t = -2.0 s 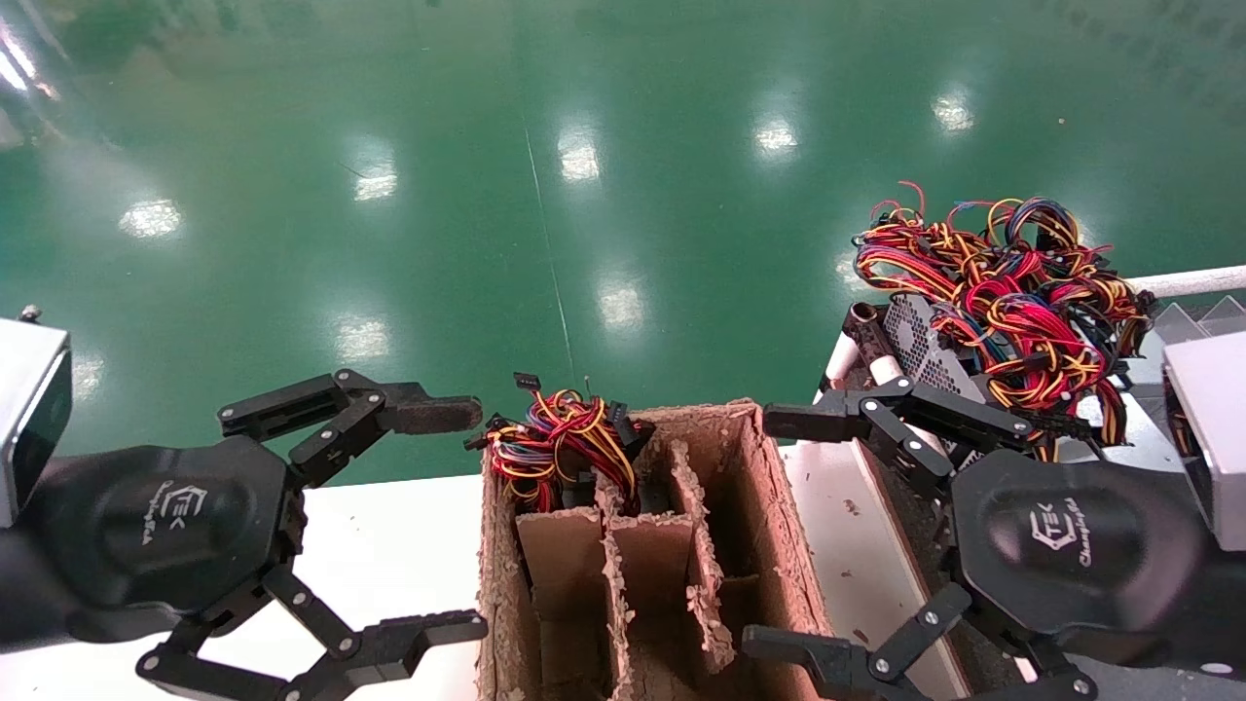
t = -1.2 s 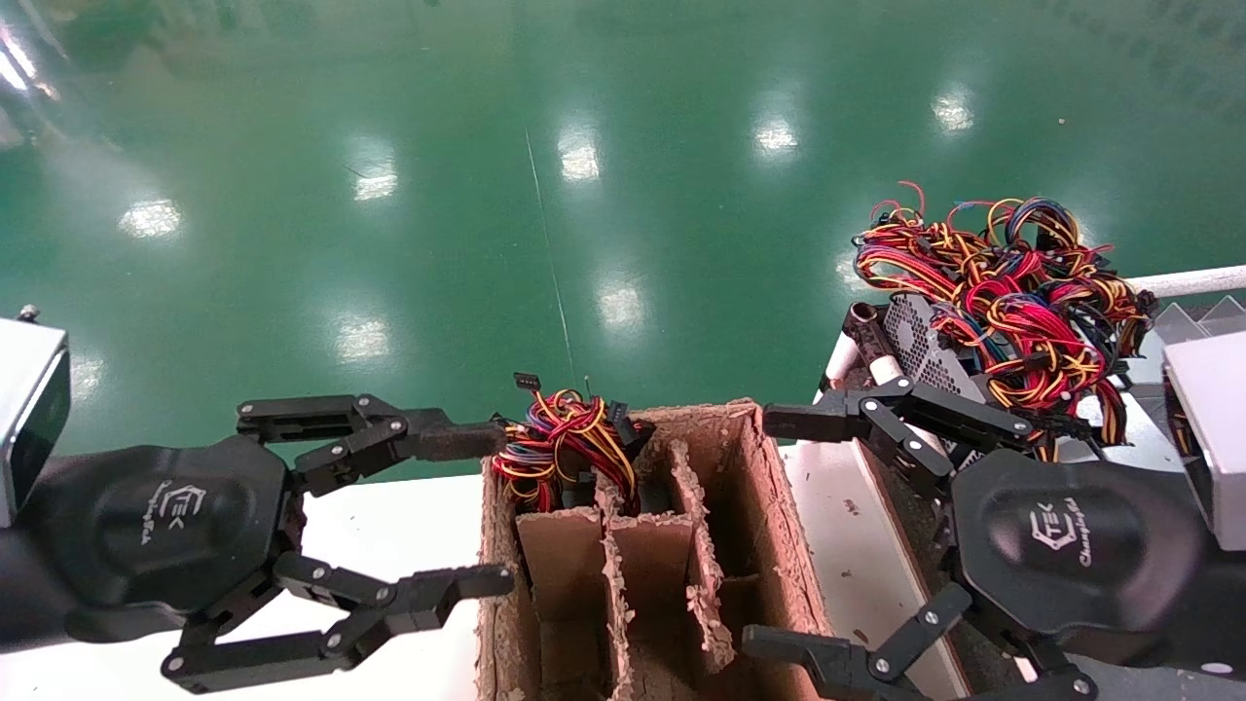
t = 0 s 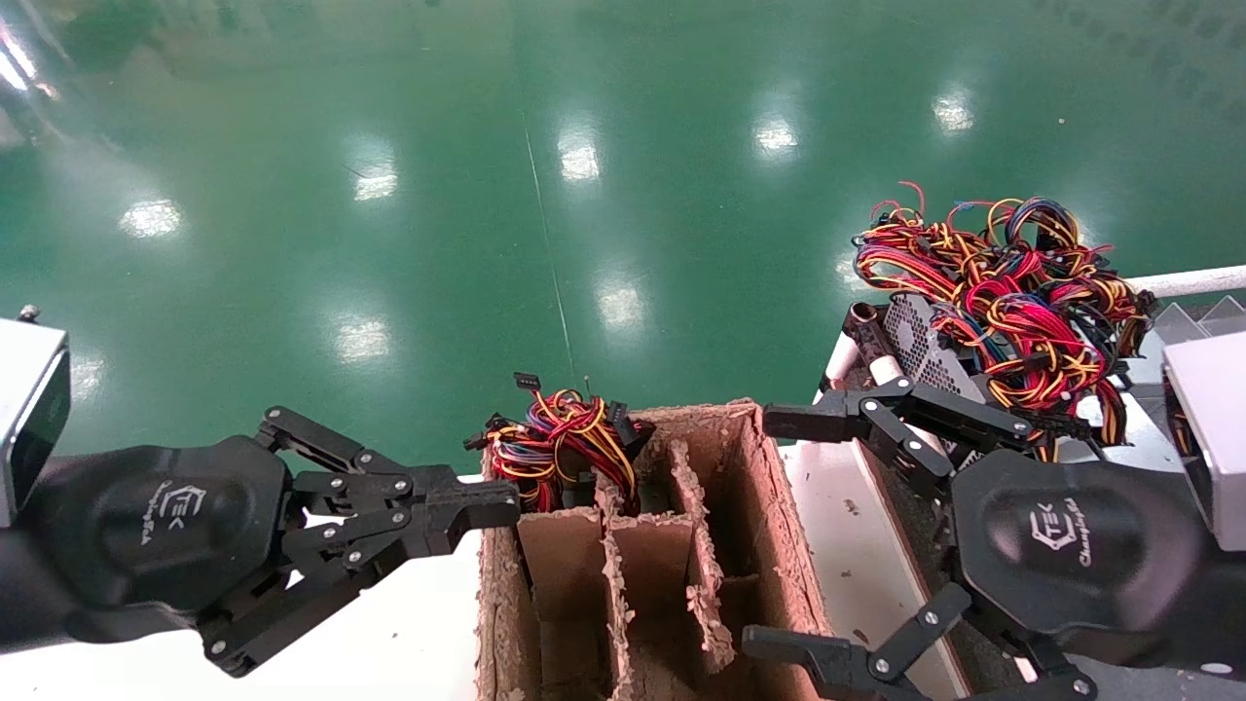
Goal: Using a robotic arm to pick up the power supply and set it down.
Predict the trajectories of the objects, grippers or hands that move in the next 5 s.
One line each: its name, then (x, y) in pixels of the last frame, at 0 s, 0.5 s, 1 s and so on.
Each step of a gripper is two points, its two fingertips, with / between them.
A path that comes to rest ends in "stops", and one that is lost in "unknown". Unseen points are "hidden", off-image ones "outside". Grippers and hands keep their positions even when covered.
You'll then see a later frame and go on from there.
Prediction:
grey power supply with coloured cables: (619, 477) (619, 477) (619, 477) (619, 477) (619, 477) (611, 481) (612, 481) (617, 478) (633, 473) (647, 461) (659, 423)
robot's left gripper: (518, 512)/(518, 500) (517, 525)/(516, 488) (506, 568)/(507, 452) (483, 615)/(487, 421) (472, 630)/(479, 413) stops
robot's right gripper: (752, 638)/(762, 462) (736, 612)/(752, 454) (679, 536)/(710, 431) (614, 496)/(651, 415) (589, 475)/(621, 414) (587, 465)/(605, 432) (596, 451)/(601, 441) (600, 426)/(603, 420) (605, 377)/(609, 370) (616, 294)/(621, 286) (620, 198)/(625, 190)

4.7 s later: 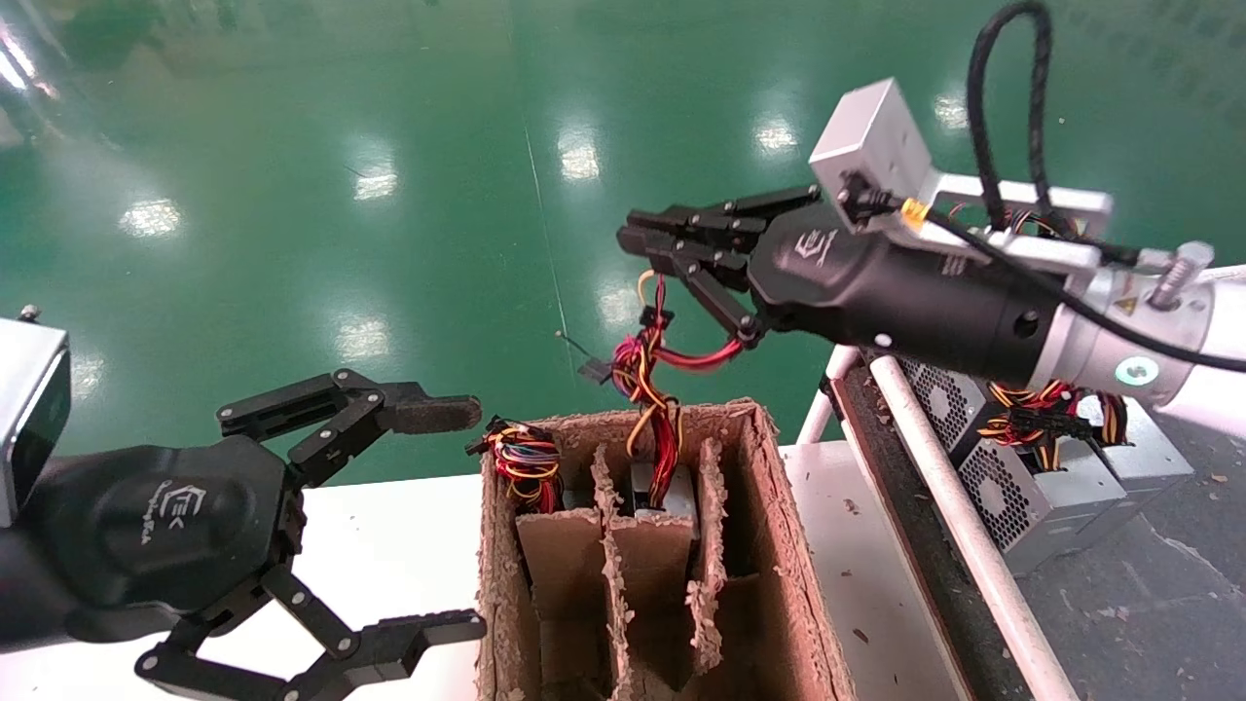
grey power supply with coloured cables: (652, 456) (663, 401) (674, 347) (685, 292) (817, 183) (1080, 99) hidden (1244, 432) (1228, 441) (1204, 455) (1207, 460)
robot's right gripper: (621, 255)/(626, 247) (621, 143)/(626, 135) outside outside outside outside outside outside outside outside outside

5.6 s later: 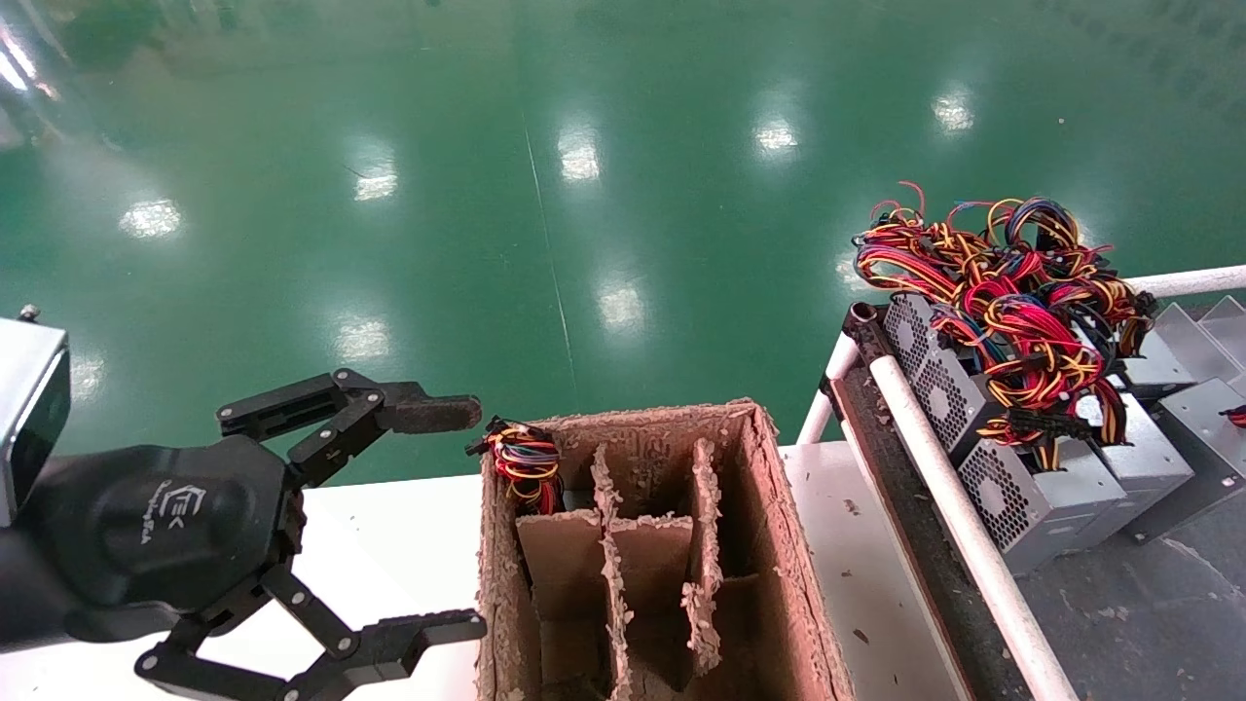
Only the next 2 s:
robot's right gripper: outside outside outside outside (1183, 129)/outside

